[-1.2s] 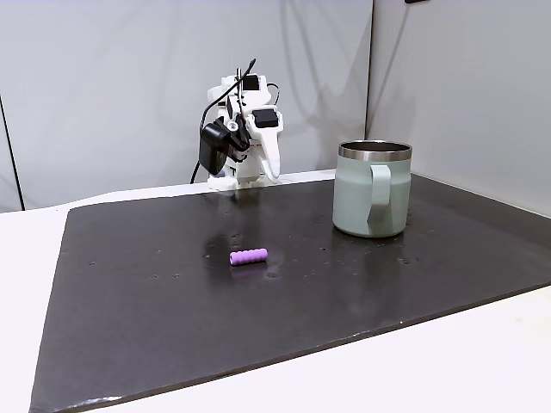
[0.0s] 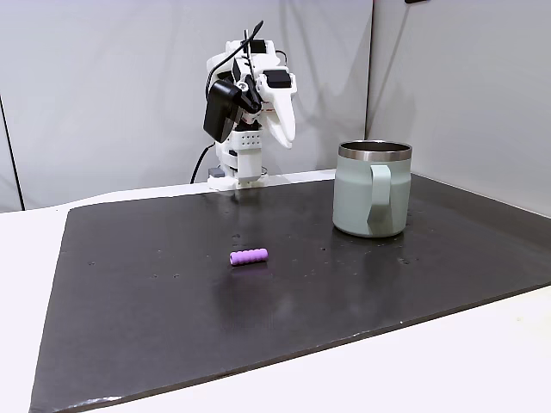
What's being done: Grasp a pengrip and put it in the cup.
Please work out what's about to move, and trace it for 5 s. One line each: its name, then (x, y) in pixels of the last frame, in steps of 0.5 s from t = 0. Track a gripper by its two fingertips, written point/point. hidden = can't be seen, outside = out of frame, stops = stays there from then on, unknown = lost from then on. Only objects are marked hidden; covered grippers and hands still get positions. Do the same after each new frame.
purple pen grip: (249, 256) (249, 256) (249, 256) (249, 256) (249, 256) (249, 256) (249, 256) (249, 256) (233, 248) (258, 194) (316, 113)
white robot gripper: (291, 141)/(288, 148) (291, 168)/(289, 171) (290, 202)/(288, 201) (279, 214)/(277, 210) (268, 227)/(266, 220) (254, 238)/(251, 229) (249, 253)/(243, 242) (264, 262)/(256, 255) (249, 252)/(243, 247) (272, 197)/(266, 193) (329, 115)/(321, 112)

